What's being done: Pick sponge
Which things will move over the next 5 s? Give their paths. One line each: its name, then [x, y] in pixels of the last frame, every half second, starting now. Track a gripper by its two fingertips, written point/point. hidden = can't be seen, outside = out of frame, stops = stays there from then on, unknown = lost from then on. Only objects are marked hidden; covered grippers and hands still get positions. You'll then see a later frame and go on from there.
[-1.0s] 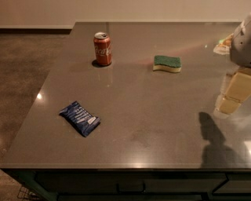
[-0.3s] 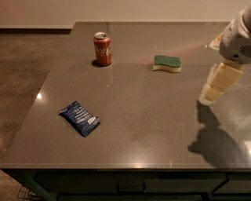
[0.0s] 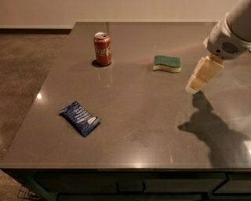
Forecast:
green and yellow sponge: [167, 64] [167, 64] [167, 64] [167, 64] [167, 64] [166, 64] [164, 65] [163, 61] [161, 54] [158, 43] [155, 33]
robot gripper: [190, 91]/[193, 77] [180, 81]/[183, 69] [173, 76]/[177, 64] [168, 73]/[172, 61] [164, 73]/[167, 61] [161, 73]/[165, 62] [164, 72]/[166, 62] [164, 69]/[166, 59] [164, 62]/[165, 51] [162, 51]/[163, 41] [160, 42]/[162, 31]

